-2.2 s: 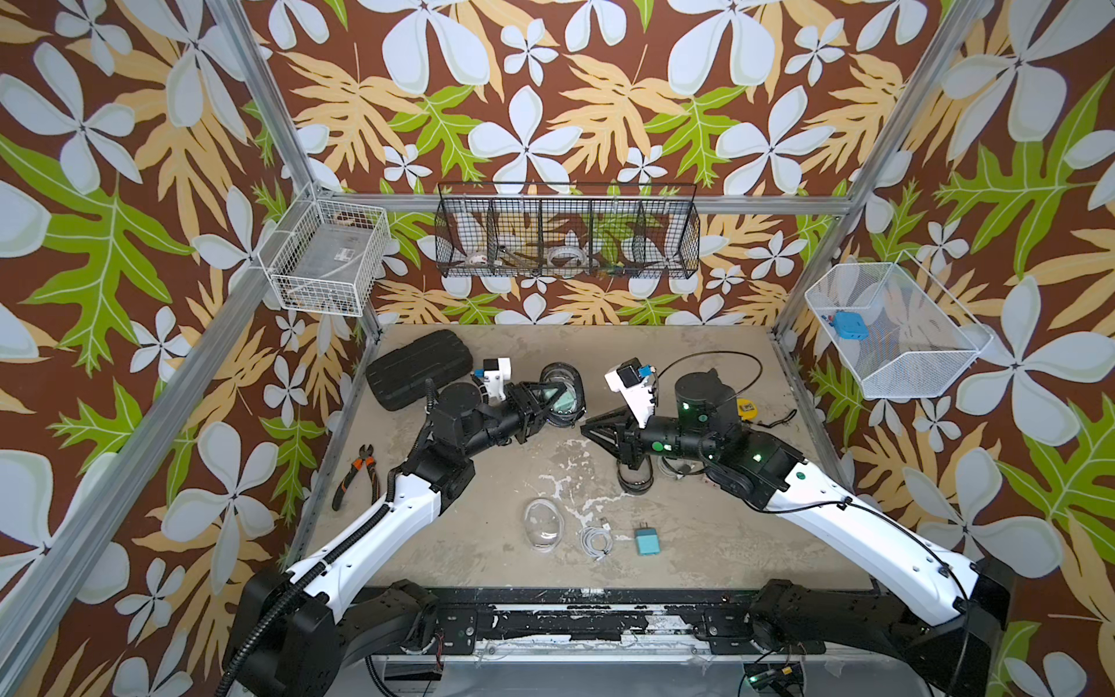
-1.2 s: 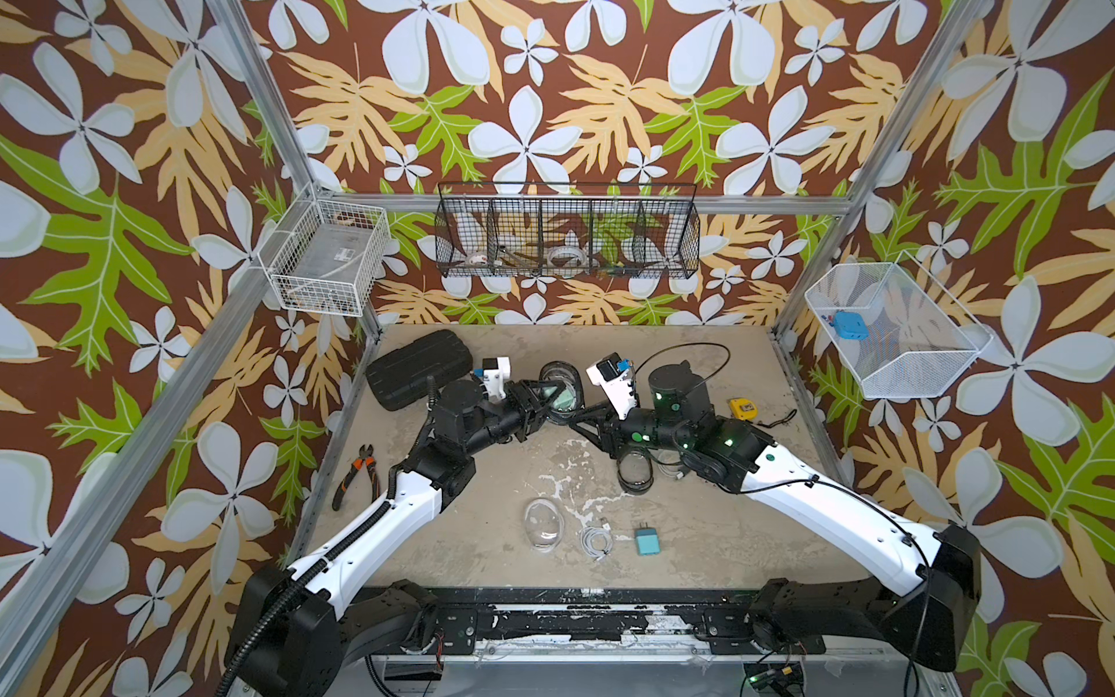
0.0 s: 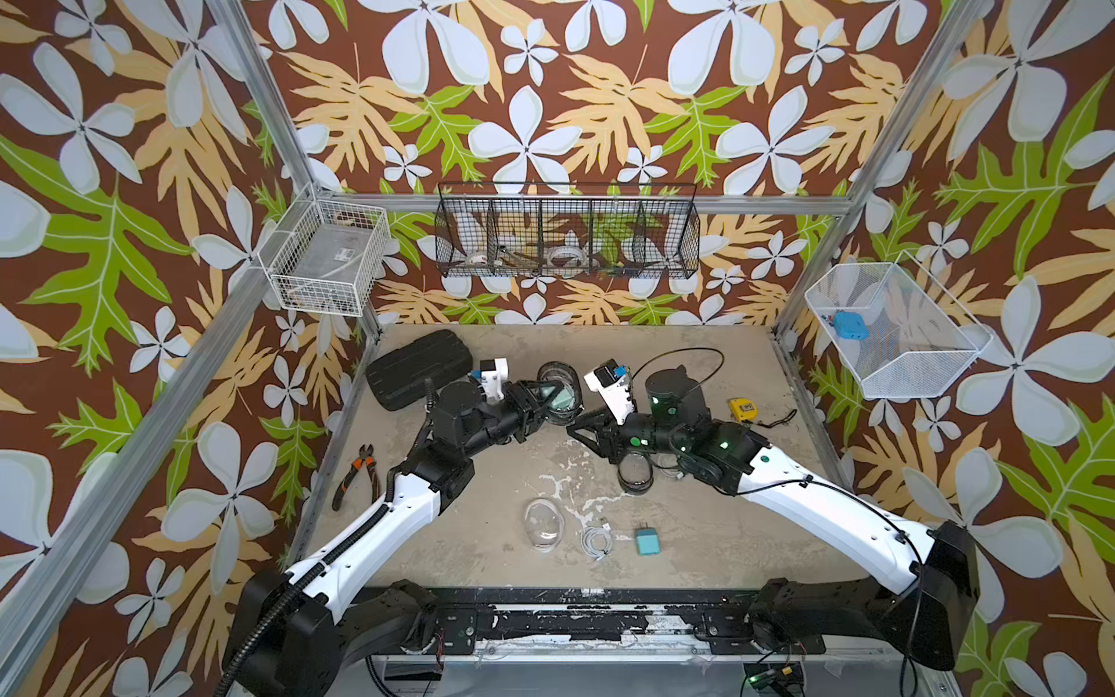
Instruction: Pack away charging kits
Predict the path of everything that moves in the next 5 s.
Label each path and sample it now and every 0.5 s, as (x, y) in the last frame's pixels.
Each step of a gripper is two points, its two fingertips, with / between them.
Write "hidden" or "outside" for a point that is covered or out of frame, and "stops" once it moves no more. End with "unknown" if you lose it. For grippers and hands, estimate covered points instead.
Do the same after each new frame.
clear oval zip pouch with green charger and cable: (557, 392) (557, 392) (557, 392) (558, 391) (559, 388) (560, 387) (564, 387) (564, 396) (570, 413) (579, 420) (581, 421)
robot's left gripper: (559, 394)/(562, 384) (559, 394)/(562, 384) (559, 394)/(562, 384) (560, 394)/(563, 384) (561, 390)/(563, 381) (559, 394)/(562, 385) (565, 394)/(568, 385) (562, 406)/(566, 400) (566, 420)/(568, 417) (580, 427)/(581, 426) (582, 427)/(583, 426)
robot's right gripper: (567, 430)/(574, 423) (563, 426)/(570, 419) (566, 425)/(572, 419) (565, 424)/(570, 419) (575, 415)/(576, 415) (589, 409)/(589, 408) (595, 409)/(595, 409) (608, 399)/(609, 398) (615, 394)/(623, 386) (601, 425)/(602, 421) (600, 426)/(600, 425)

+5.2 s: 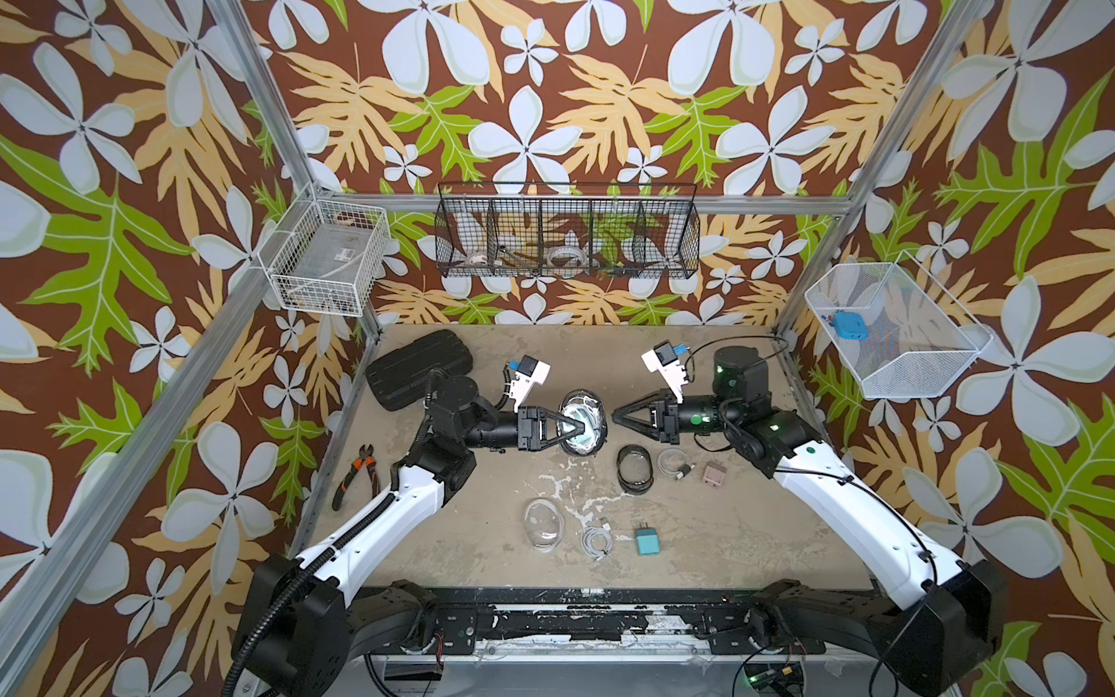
robot's right gripper: (612, 418)/(613, 415) (608, 432)/(610, 426) (598, 433)/(599, 430) (592, 427)/(592, 426) (596, 421)/(597, 420) (599, 434)/(601, 432) stops

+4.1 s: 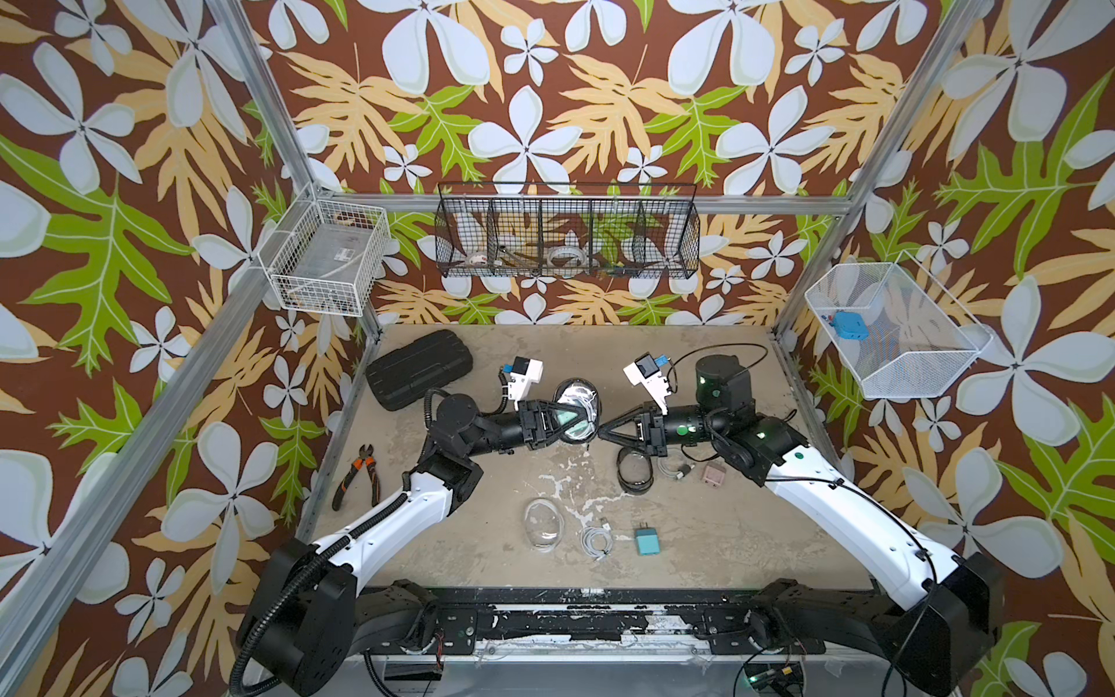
robot's right gripper: (599, 434)/(600, 431) (592, 434)/(593, 431) (598, 430)/(600, 426) (598, 428)/(598, 427) (593, 431)/(593, 430) (581, 435)/(581, 435) (578, 430)/(578, 430) (584, 426)/(584, 426) (589, 425)/(589, 425) (574, 432)/(574, 432) (571, 426)/(572, 426)

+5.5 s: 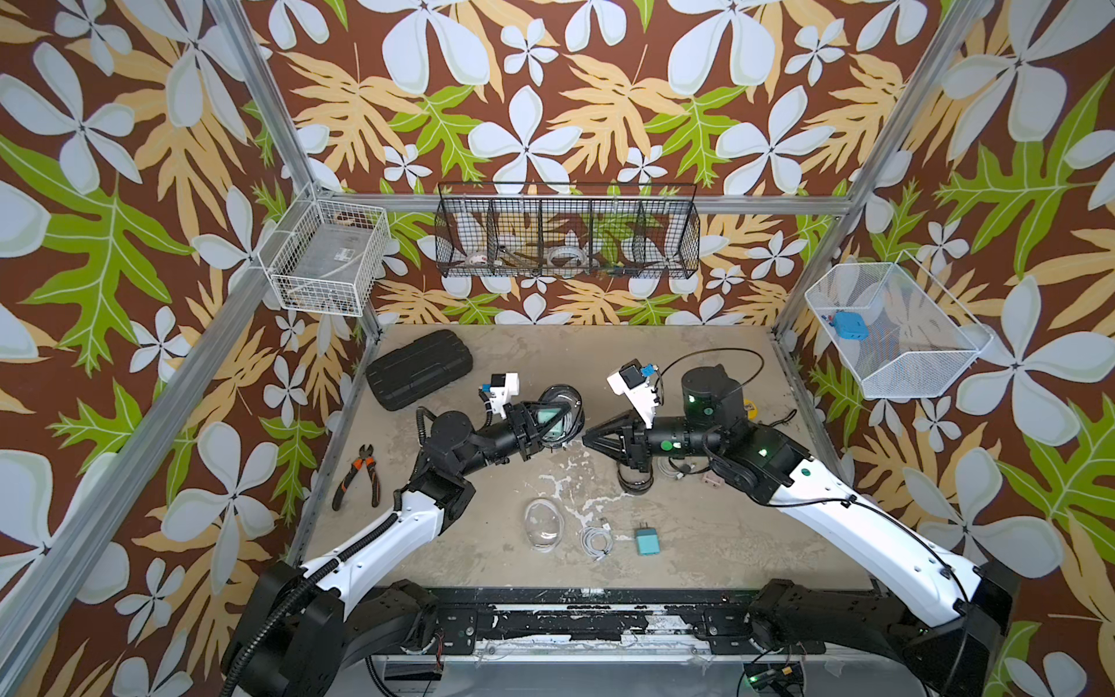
clear oval zip pouch with green charger and cable: (559, 413) (544, 409) (544, 401) (542, 403) (539, 403) (537, 403) (543, 405) (554, 409) (565, 413) (570, 425) (587, 436)
robot's left gripper: (569, 413)/(568, 405) (551, 408)/(552, 397) (553, 400)/(554, 389) (551, 401)/(553, 390) (548, 402)/(550, 391) (544, 404)/(546, 393) (547, 399)/(550, 388) (554, 404)/(557, 393) (570, 411)/(574, 403) (579, 431)/(582, 427) (596, 438)/(599, 440)
robot's right gripper: (582, 441)/(585, 436) (564, 446)/(568, 440) (545, 441)/(552, 432) (546, 436)/(555, 428) (540, 429)/(549, 423) (540, 430)/(542, 428) (554, 423)/(555, 422) (576, 415)/(577, 414) (588, 399)/(589, 398) (584, 398)/(585, 397) (617, 402)/(627, 389)

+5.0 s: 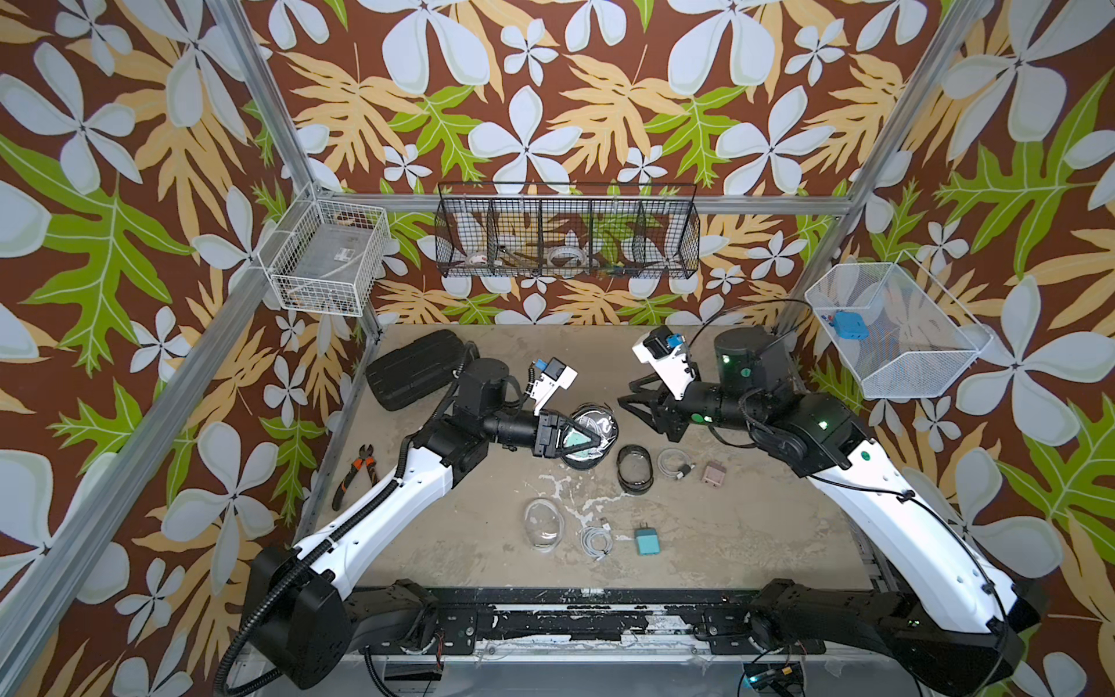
clear oval zip pouch with green charger and cable: (587, 436) (591, 446) (585, 437) (577, 396) (575, 396) (574, 390) (565, 389) (563, 395) stops
robot's left gripper: (596, 438)/(599, 440) (600, 448)/(605, 453) (576, 446)/(591, 463) (557, 409)/(564, 415) (565, 378)/(572, 380) (579, 372)/(582, 371) (573, 374)/(574, 369) (573, 388)/(574, 381) stops
robot's right gripper: (617, 402)/(627, 389) (603, 437)/(607, 426) (601, 424)/(602, 424) (597, 389)/(597, 389) (595, 388)/(595, 388) (593, 381)/(594, 381) (606, 399)/(616, 386) (585, 422)/(596, 404) (591, 428)/(602, 412) stops

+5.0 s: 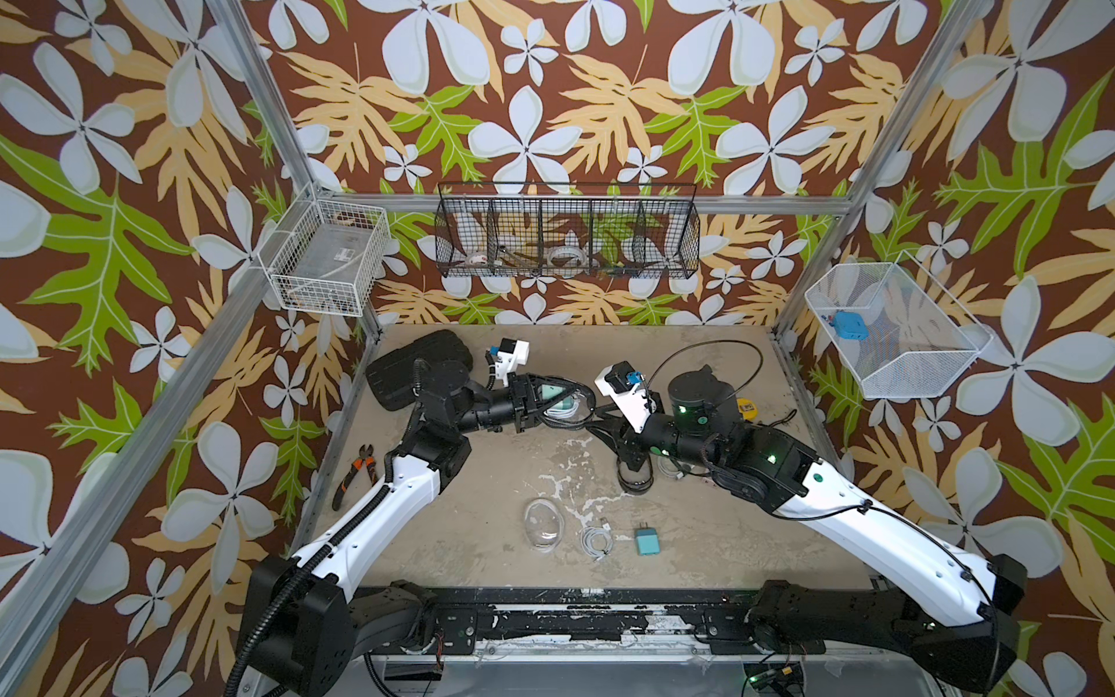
clear oval zip pouch with green charger and cable: (561, 403) (561, 403) (560, 403) (559, 404) (561, 408) (564, 418) (575, 436) (577, 448) (573, 453) (563, 437) (557, 426)
robot's left gripper: (572, 395)/(574, 387) (571, 394)/(573, 387) (571, 394)/(573, 387) (570, 395)/(572, 387) (570, 399)/(573, 394) (573, 410)/(576, 408) (579, 429)/(582, 429) (581, 439)/(585, 440) (579, 442)/(583, 445) (567, 430)/(572, 431) (568, 408)/(568, 407)
robot's right gripper: (585, 425)/(594, 413) (583, 426)/(592, 414) (585, 426)/(593, 415) (590, 418)/(590, 417) (599, 407)/(600, 406) (594, 416)/(595, 416) (602, 416)/(603, 415) (596, 412)/(606, 395) (589, 444)/(590, 442) (581, 436)/(581, 435) (590, 414)/(597, 405)

